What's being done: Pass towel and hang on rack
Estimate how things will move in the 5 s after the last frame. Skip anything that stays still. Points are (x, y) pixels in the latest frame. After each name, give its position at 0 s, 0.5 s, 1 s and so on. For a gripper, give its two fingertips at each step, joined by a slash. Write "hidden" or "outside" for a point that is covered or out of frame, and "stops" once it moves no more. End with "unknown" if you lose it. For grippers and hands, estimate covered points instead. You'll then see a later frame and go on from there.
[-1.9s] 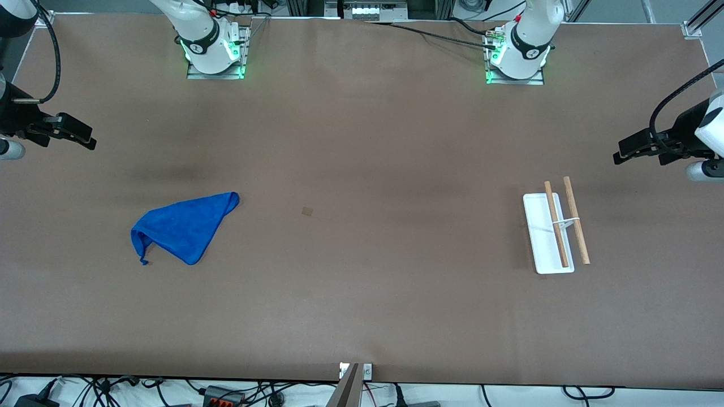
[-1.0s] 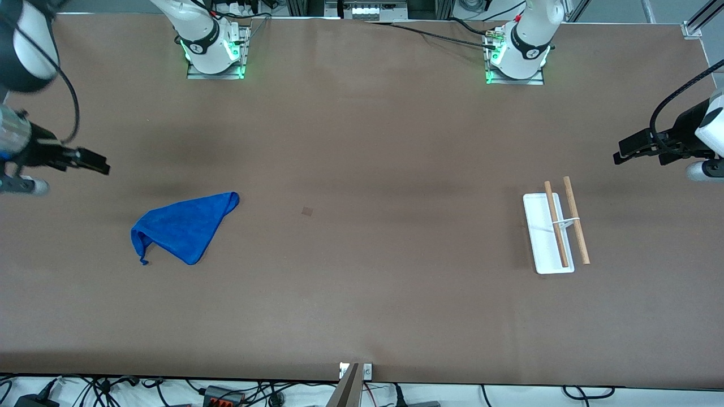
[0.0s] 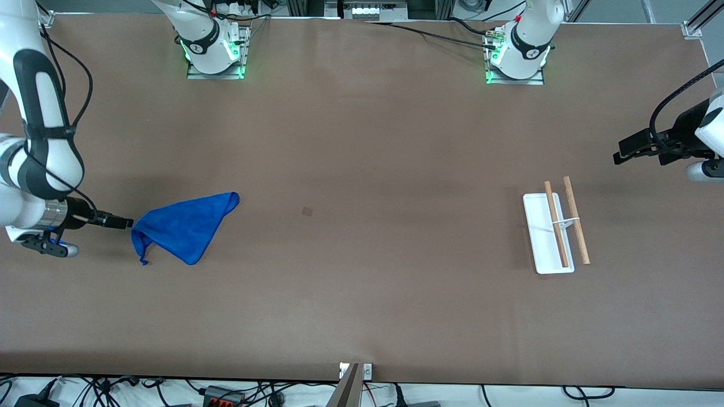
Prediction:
blue towel: (184, 225) (184, 225) (184, 225) (184, 225) (184, 225) (184, 225) (184, 225) (153, 235) (236, 246) (361, 221) (386, 209)
robot's right gripper: (103, 215)/(129, 223) (119, 232)/(142, 240) (125, 238)/(145, 247) (121, 237)/(139, 246) (125, 236)/(143, 245) (134, 237)/(145, 242) (138, 241)/(139, 241) (111, 243)/(112, 242) (223, 233)/(224, 232) (355, 201)/(356, 200) (411, 180)/(412, 179)

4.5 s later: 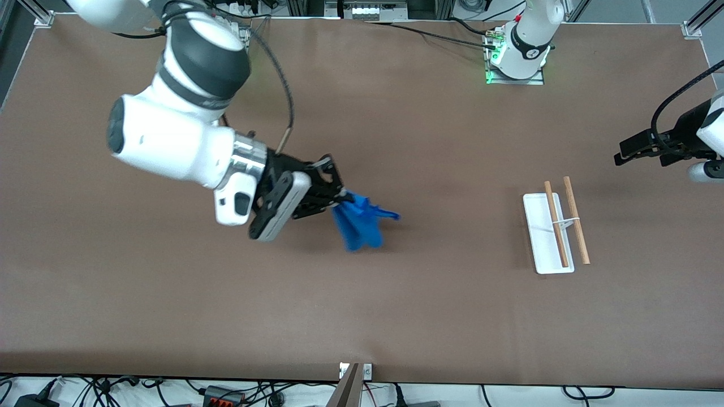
blue towel: (360, 222) (385, 209) (410, 196) (418, 195) (416, 195) (414, 196) (412, 199) (411, 201) (411, 200) (416, 210) (458, 213)
robot's left gripper: (617, 161)/(659, 162) (610, 163)/(650, 172) (571, 177)/(597, 202) (513, 187)/(525, 222) (449, 187)/(456, 222) (422, 188)/(430, 223) (406, 193)/(415, 229) (398, 208)/(405, 233) (398, 219)/(399, 225) (401, 224)/(401, 224) (457, 228)/(457, 229)
robot's right gripper: (353, 202)/(354, 201) (409, 181)/(410, 180) (435, 170)/(435, 169) (435, 170)/(436, 169) (435, 171)/(436, 170) (434, 172)/(435, 171) (434, 173)/(434, 172) (433, 174)/(434, 173) (433, 174)/(434, 173) (429, 179)/(437, 169) (397, 204)/(428, 170)

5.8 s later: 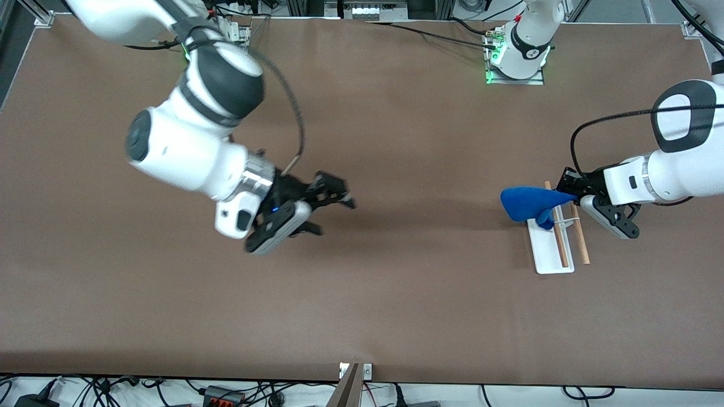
blue towel: (534, 205) (557, 224) (567, 227) stops
robot's left gripper: (550, 196)/(550, 197) (560, 196)/(560, 196) (585, 208)/(586, 208) (599, 212)/(599, 213) (599, 221)/(599, 222) (594, 220)/(601, 226) (593, 215)/(613, 231) (601, 215)/(623, 232) (623, 209)/(647, 228) (644, 193)/(674, 209) (658, 168)/(696, 184)
robot's right gripper: (325, 231)/(356, 206) (211, 229)/(243, 217) (183, 218)/(220, 218) (78, 206)/(121, 213) (32, 181)/(78, 186) (43, 172)/(87, 176) (52, 168)/(95, 171) (51, 168)/(94, 171) (46, 167)/(90, 170) (37, 166)/(81, 169) (40, 164)/(84, 167)

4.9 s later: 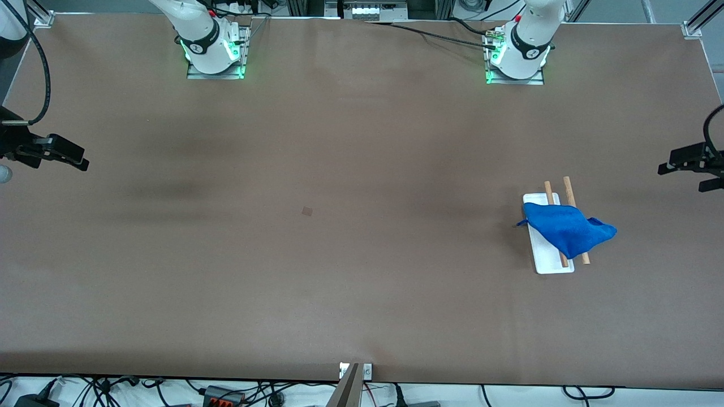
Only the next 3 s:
robot's left gripper: (660, 171)/(698, 187) (653, 166)/(691, 182) (628, 155)/(671, 169) (624, 149)/(668, 154) (621, 140)/(665, 140) (629, 136)/(674, 133) (629, 133)/(673, 130)

